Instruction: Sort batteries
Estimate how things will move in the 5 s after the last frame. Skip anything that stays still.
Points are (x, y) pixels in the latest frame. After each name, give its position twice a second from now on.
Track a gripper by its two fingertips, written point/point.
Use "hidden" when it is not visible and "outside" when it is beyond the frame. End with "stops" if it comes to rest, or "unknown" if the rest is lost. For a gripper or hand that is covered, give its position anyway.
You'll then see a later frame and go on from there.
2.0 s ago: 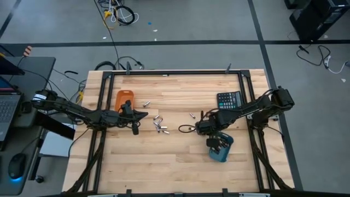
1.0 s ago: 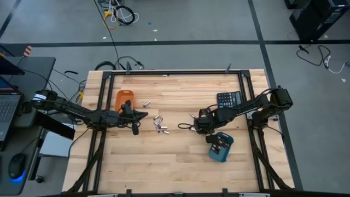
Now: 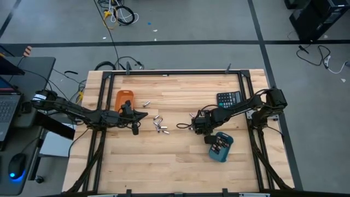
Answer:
teal tray: (221, 147) (221, 147) (221, 147) (221, 147) (224, 148) (232, 149) stops
robot's right gripper: (204, 130)/(203, 129) (210, 129)/(210, 128) (223, 141)/(223, 137) (202, 136)/(203, 131) (208, 149)/(208, 148) (213, 147)/(213, 146) (211, 142)/(210, 139) (212, 143)/(211, 139) (211, 142)/(210, 140) (211, 138)/(211, 138) (230, 140)/(230, 139)

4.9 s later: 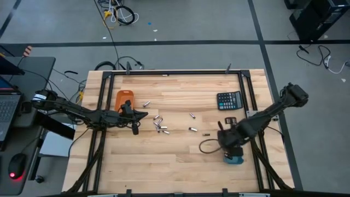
black battery: (206, 135) (206, 135) (206, 135) hidden hidden hidden hidden hidden hidden (230, 146) (230, 146)
robot's left gripper: (148, 113)/(148, 113) (148, 113)/(148, 113) (148, 113)/(148, 113) (148, 113)/(148, 113) (148, 113)/(148, 113) (148, 113)/(148, 113) (148, 113)/(148, 113) (148, 113)/(148, 113) (148, 112)/(148, 112) (150, 115)/(150, 115) (152, 119)/(152, 119)
robot's right gripper: (228, 139)/(228, 138) (238, 145)/(238, 141) (217, 133)/(218, 129) (209, 137)/(209, 133) (208, 137)/(208, 135) (208, 133)/(208, 133) (232, 138)/(232, 138) (236, 142)/(236, 139) (224, 133)/(225, 130) (198, 119)/(198, 115) (178, 123)/(178, 119)

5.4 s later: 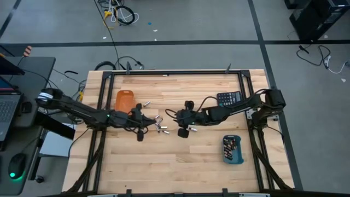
silver battery: (163, 127) (163, 127) (163, 127) (163, 127) (163, 127) (163, 127) (163, 127) (164, 127) (165, 125) (165, 120) (165, 115)
robot's left gripper: (156, 122)/(156, 122) (162, 126)/(162, 126) (165, 128)/(165, 129) (162, 125)/(162, 128) (162, 124)/(162, 128) (162, 126)/(163, 129) (163, 126)/(163, 129) (163, 127)/(163, 129) (166, 127)/(166, 127) (167, 123)/(167, 123) (166, 113)/(167, 117)

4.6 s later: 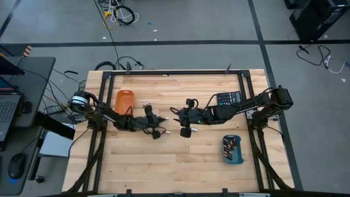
silver battery: (165, 119) (164, 114) (162, 111) (160, 111) hidden hidden hidden (170, 107) hidden hidden hidden
silver battery: hidden hidden hidden hidden hidden hidden hidden (133, 118) (130, 119) (124, 120) (122, 120)
robot's left gripper: (166, 119)/(166, 119) (165, 113)/(166, 117) (162, 109)/(163, 114) (162, 109)/(163, 113) (161, 108)/(162, 111) (161, 108)/(161, 109) (162, 110)/(162, 111) (166, 110)/(167, 112) (170, 104)/(171, 108) (171, 107)/(172, 112) (172, 110)/(172, 111)

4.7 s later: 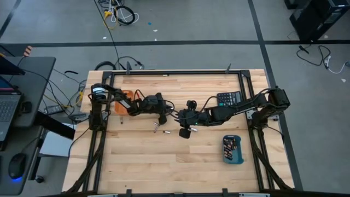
robot's left gripper: (171, 109)/(171, 110) (169, 107)/(169, 108) (137, 93)/(138, 93) (124, 94)/(126, 95) (125, 97)/(130, 99) (137, 109)/(141, 112) (120, 128)/(125, 130) (119, 122)/(125, 124) (122, 122)/(127, 123) stops

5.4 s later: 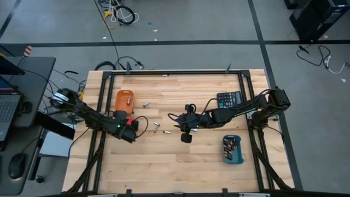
robot's left gripper: (125, 121)/(126, 121) (127, 124)/(127, 124) (126, 115)/(126, 115) (121, 105)/(121, 105) (121, 102)/(123, 103) (141, 96)/(144, 97) (149, 99)/(150, 103) (146, 100)/(148, 103) (145, 100)/(148, 103) (145, 102)/(148, 106) (147, 105)/(147, 105)

